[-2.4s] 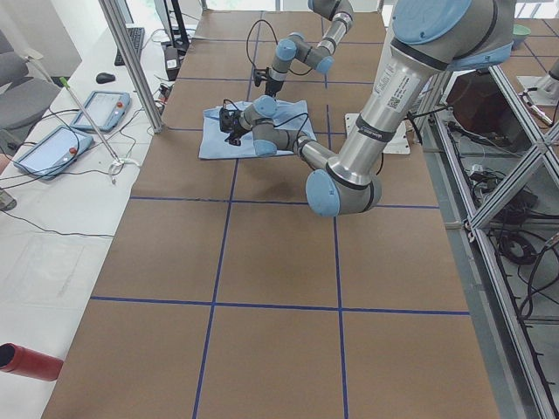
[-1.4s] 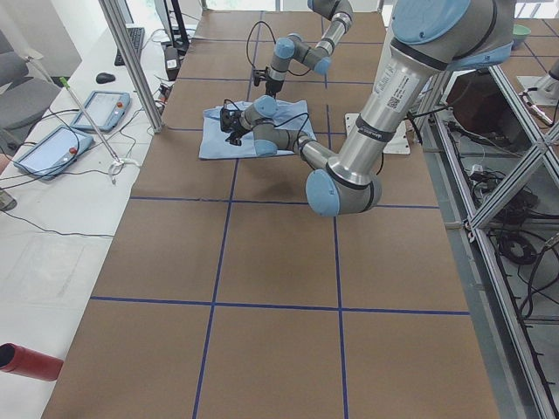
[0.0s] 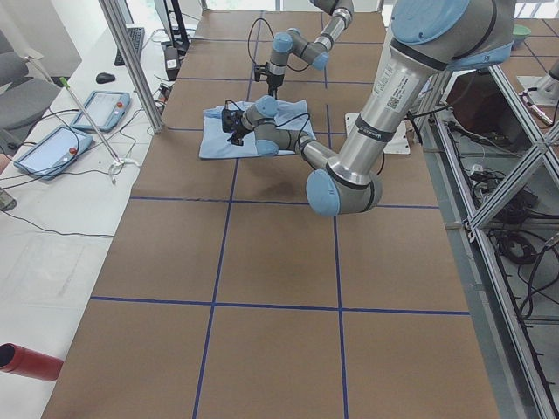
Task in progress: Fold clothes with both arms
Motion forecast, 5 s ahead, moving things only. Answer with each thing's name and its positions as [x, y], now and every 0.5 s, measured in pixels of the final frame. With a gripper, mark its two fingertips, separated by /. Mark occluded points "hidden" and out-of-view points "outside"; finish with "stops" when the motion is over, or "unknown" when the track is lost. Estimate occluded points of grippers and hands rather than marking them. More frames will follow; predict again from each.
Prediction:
robot's left gripper: [229, 141]/[229, 133] [229, 141]/[229, 133] [230, 132]/[230, 124] [235, 129]/[234, 121] [236, 132]/[236, 124] stops
robot's right gripper: [270, 108]/[270, 108] [272, 109]/[272, 108] [275, 108]/[277, 101] [281, 110]/[288, 103] [292, 113]/[299, 106] [295, 113]/[302, 106] [297, 113]/[302, 107] [298, 113]/[303, 107] [298, 112]/[303, 107] [299, 112]/[304, 107] [304, 108]/[304, 107]

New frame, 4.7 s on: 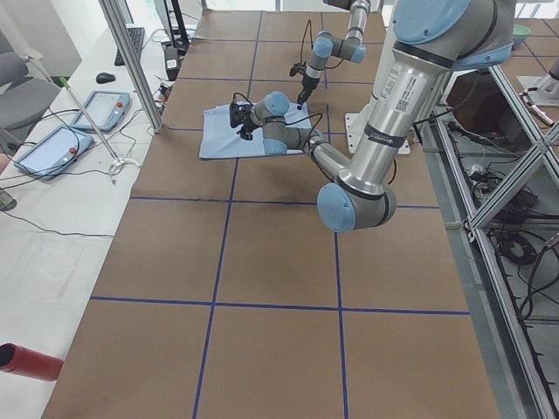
light blue shirt: [256, 130] [258, 130] [261, 129] [265, 127] [266, 127] [268, 127] [268, 127] [270, 125] [274, 123] stops
robot's left gripper: [238, 133]/[238, 125] [238, 133]/[238, 125] [239, 132]/[239, 123] [267, 134]/[265, 125] [314, 148]/[309, 140] [328, 148]/[323, 141] [328, 149]/[324, 142] [324, 146]/[324, 146] [333, 125]/[333, 125] [328, 100]/[328, 100] [295, 103]/[294, 103]
robot's right gripper: [300, 111]/[304, 107] [305, 108]/[305, 107] [306, 105]/[306, 104] [310, 103]/[311, 103] [313, 102]/[313, 102] [313, 102]/[314, 102] [313, 102]/[314, 102] [314, 102]/[314, 102] [321, 97]/[322, 96] [316, 81]/[316, 81] [290, 82]/[290, 82]

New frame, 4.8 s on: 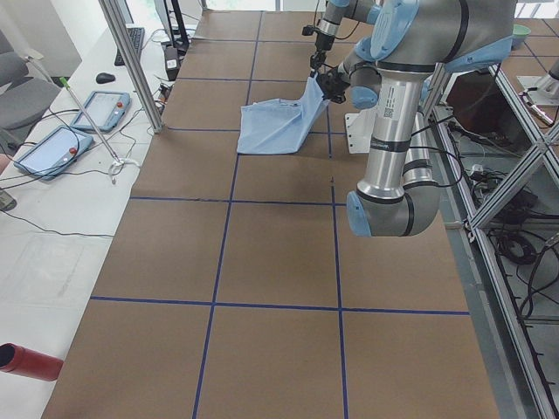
light blue shirt: [279, 123] [273, 126] [268, 127] [264, 128] [260, 128] stops
robot's left gripper: [306, 99]/[306, 98] [277, 111]/[277, 111] [241, 129]/[241, 128] [208, 155]/[207, 147] [218, 165]/[219, 156] [202, 200]/[207, 190] [190, 243]/[197, 231] [236, 260]/[245, 231] [256, 275]/[262, 244] [265, 289]/[270, 257] [266, 291]/[271, 259]
robot's right gripper: [299, 79]/[299, 79] [276, 86]/[276, 86] [253, 96]/[253, 96] [221, 93]/[225, 88] [227, 74]/[232, 66] [237, 32]/[240, 23] [256, 4]/outside [270, 11]/[271, 3] [278, 17]/[279, 9] [282, 20]/[282, 12] [283, 21]/[283, 13]

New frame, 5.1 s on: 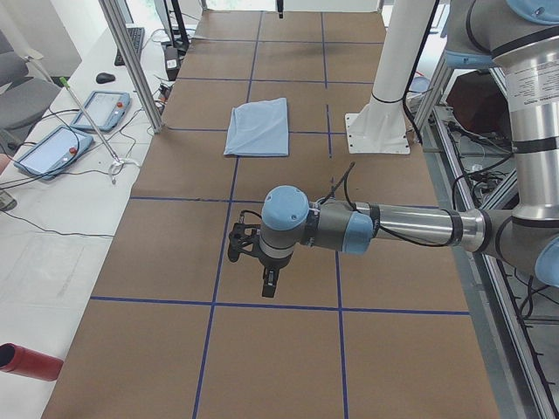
robot's left gripper: [267, 291]/[271, 259] [273, 300]/[277, 270] [270, 301]/[275, 271] [269, 300]/[274, 270] [271, 301]/[276, 271] [274, 299]/[278, 269] [279, 297]/[287, 268] [279, 297]/[288, 268] [280, 293]/[287, 263] stops

